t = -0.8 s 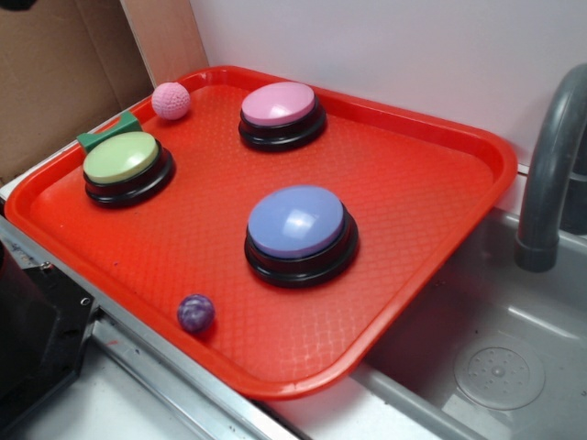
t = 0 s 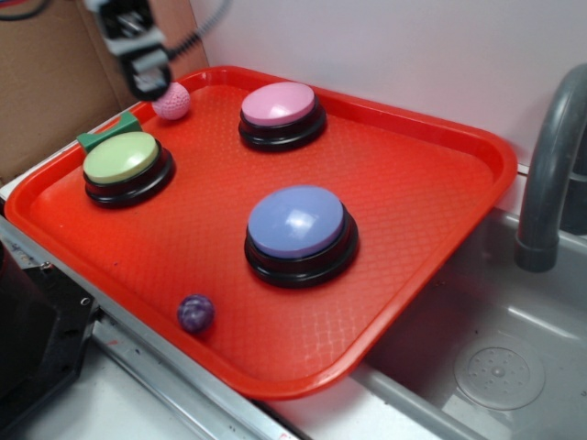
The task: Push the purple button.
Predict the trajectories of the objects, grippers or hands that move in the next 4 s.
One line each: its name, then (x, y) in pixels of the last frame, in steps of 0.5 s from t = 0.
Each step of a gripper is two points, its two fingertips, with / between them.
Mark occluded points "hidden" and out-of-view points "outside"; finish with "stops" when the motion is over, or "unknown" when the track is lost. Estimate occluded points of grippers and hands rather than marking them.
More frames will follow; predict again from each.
purple button with black base: (301, 236) (301, 236) (301, 236) (301, 236) (301, 236) (301, 236) (280, 241) (233, 248) (195, 253)
robot's right gripper: (141, 60)/(164, 94) (295, 99)/(311, 142) (315, 144)/(339, 200) (228, 182)/(256, 242) (238, 176)/(261, 225) (240, 174)/(261, 221) (289, 183)/(313, 229) (289, 213)/(311, 259) (260, 136)/(281, 189)

